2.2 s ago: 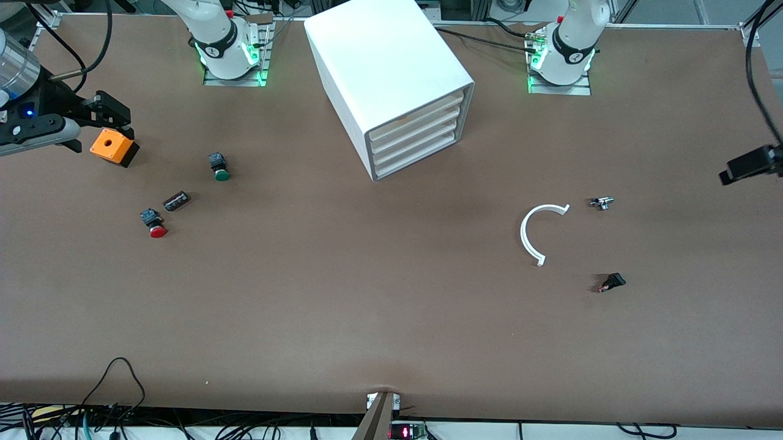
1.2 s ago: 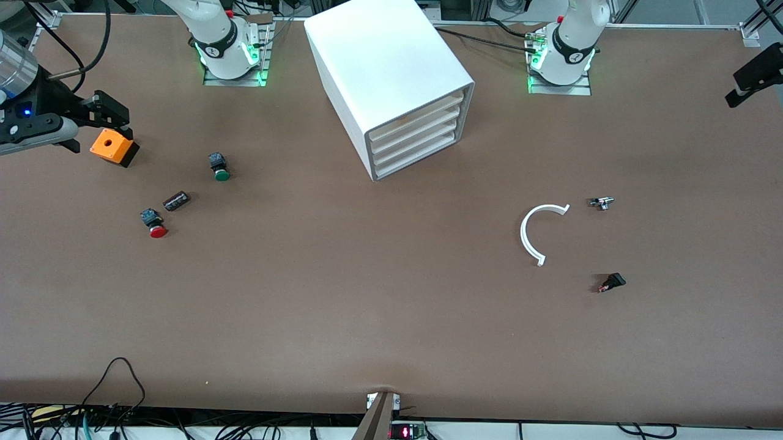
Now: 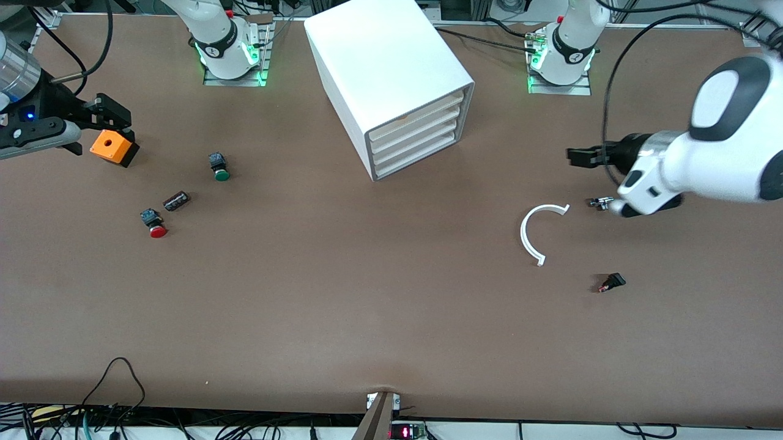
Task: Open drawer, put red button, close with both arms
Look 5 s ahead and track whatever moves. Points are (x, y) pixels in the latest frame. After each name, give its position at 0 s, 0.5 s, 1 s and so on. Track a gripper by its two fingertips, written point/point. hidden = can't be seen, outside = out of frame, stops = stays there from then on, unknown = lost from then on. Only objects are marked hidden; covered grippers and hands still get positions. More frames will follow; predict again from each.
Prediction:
white drawer: (401, 98) (401, 98) (401, 98) (401, 98) (401, 98) (401, 98) (401, 98) (407, 107) (414, 121) (421, 134) (429, 146)
robot's left gripper: (570, 153)/(605, 146) (529, 158)/(560, 156) (516, 173)/(548, 170) (494, 165)/(521, 172) (466, 160)/(475, 178) (439, 145)/(436, 158) (413, 124)/(411, 135) (407, 123)/(406, 126) (414, 137)/(414, 138) (429, 158)/(429, 159) (439, 170)/(439, 172)
robot's right gripper: (82, 150)/(130, 139) (85, 155)/(133, 144) (89, 162)/(136, 151) (98, 167)/(143, 155) (106, 161)/(149, 145) (123, 193)/(159, 173) (126, 226)/(156, 204) (126, 237)/(154, 216) (129, 226)/(156, 207) (134, 220)/(156, 205) (141, 218)/(151, 211)

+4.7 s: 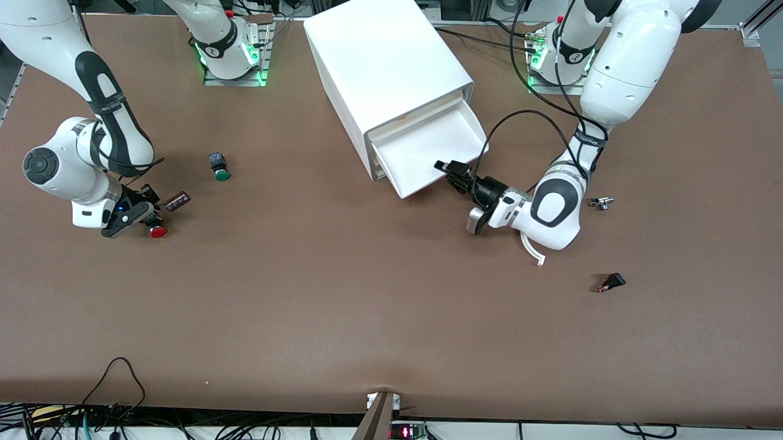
red push button: (154, 224) (154, 230) (151, 238) (211, 241) (315, 214) (394, 183) (425, 167) stops
robot's left gripper: (434, 164)/(434, 165) (443, 175)/(444, 180) (477, 183)/(487, 188) (538, 195)/(562, 208) (574, 188)/(607, 204) (572, 185)/(607, 202) (575, 186)/(610, 203) (584, 188)/(622, 204) (584, 188)/(622, 204) (565, 209)/(603, 208) (485, 215)/(519, 204)
robot's right gripper: (138, 219)/(155, 207) (141, 221)/(151, 213) (137, 229)/(148, 220) (197, 225)/(210, 218) (320, 187)/(335, 184) (402, 160)/(417, 158) (418, 147)/(432, 147) (413, 152)/(432, 153) (377, 174)/(417, 176) (274, 194)/(319, 188) (169, 185)/(214, 170)

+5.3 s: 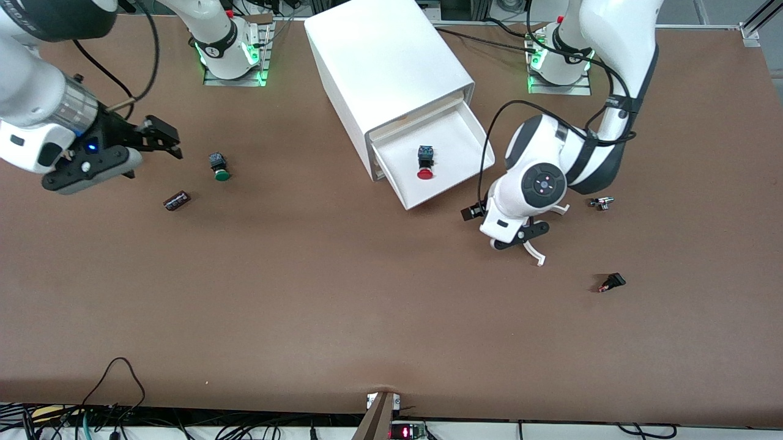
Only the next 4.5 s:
white drawer: (431, 150) (421, 133) (411, 115) (401, 98) stops
robot's left gripper: (469, 212)/(501, 200) (443, 193)/(474, 180) (429, 169)/(459, 158) (413, 148)/(444, 137) (410, 143)/(440, 132) (436, 175)/(468, 165) (500, 204)/(536, 200) (582, 196)/(621, 196) (636, 167)/(681, 169) (668, 161)/(715, 162)
robot's right gripper: (133, 173)/(176, 156) (125, 169)/(166, 151) (121, 171)/(164, 153) (112, 173)/(156, 155) (103, 174)/(149, 156) stops

